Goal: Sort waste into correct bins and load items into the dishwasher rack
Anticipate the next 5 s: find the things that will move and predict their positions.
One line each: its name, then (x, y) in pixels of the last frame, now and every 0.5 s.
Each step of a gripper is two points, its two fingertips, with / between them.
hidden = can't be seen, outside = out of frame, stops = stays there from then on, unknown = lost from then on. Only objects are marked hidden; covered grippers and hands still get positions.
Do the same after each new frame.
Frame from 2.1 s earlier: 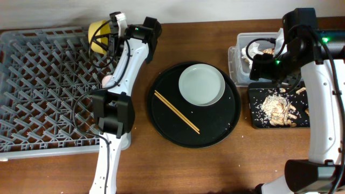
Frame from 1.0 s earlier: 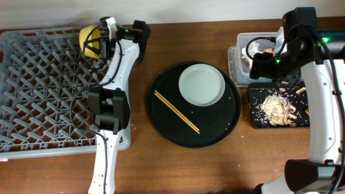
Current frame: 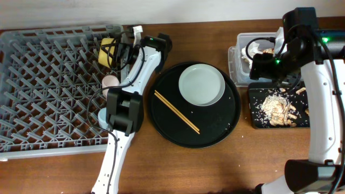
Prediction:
pale grey plate: (202, 85) (202, 85) (202, 85) (171, 60) (116, 28) (60, 30) (68, 29) (78, 35) (82, 47) stops
wooden chopstick: (177, 110) (177, 110) (177, 110) (179, 109) (182, 107) stops
robot's left gripper: (102, 47)/(113, 49) (152, 53)/(179, 56) (175, 78)/(188, 77) (182, 81)/(182, 81) (73, 22)/(73, 22) (46, 32)/(46, 32) (57, 37)/(57, 37) (55, 46)/(81, 48) (153, 66)/(180, 65) (179, 102)/(197, 95) (174, 102)/(190, 95)
robot's right gripper: (251, 75)/(276, 81) (250, 76)/(276, 81) (249, 78)/(275, 83) (249, 78)/(275, 83) (248, 79)/(274, 85) (248, 80)/(274, 86) (248, 80)/(274, 86) (247, 80)/(274, 86) (245, 81)/(274, 87) (245, 83)/(275, 90) (245, 84)/(275, 90)

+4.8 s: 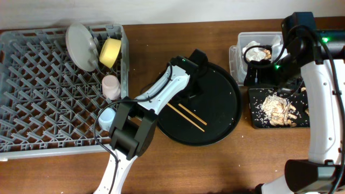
wooden chopstick: (182, 107) (185, 104) (184, 98) (154, 87) (92, 86) (83, 93) (88, 97) stops
wooden chopstick: (180, 113) (180, 113) (175, 111) (173, 110) (173, 110) (173, 110) (173, 110) (173, 110) (173, 110) (173, 109) (149, 94)
robot's left gripper: (180, 101)/(196, 95) (178, 102)/(190, 97) (185, 100)/(185, 100) (158, 68)/(158, 68) (71, 74)/(71, 74) (83, 83)/(83, 83) (85, 69)/(105, 67) (173, 94)/(187, 95) (167, 101)/(177, 99) (171, 103)/(173, 102) (160, 71)/(160, 71)

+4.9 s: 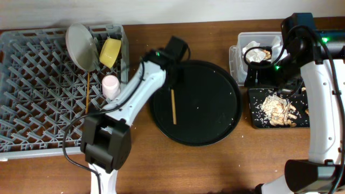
wooden chopstick: (173, 95) (84, 91) (91, 101) (95, 108) stops
robot's left gripper: (172, 85)/(172, 85) (87, 77)/(87, 77) (86, 89)/(86, 89) (80, 81)/(102, 80) (68, 68)/(100, 66) (68, 68)/(101, 66) (69, 68)/(101, 66) (68, 69)/(100, 68) (76, 87)/(108, 88) (90, 125)/(119, 126) (86, 123)/(116, 124)
robot's right gripper: (246, 86)/(275, 92) (246, 86)/(275, 92) (246, 86)/(275, 92) (247, 84)/(275, 90) (289, 109)/(332, 111) (277, 97)/(315, 98) (241, 118)/(268, 115) stops

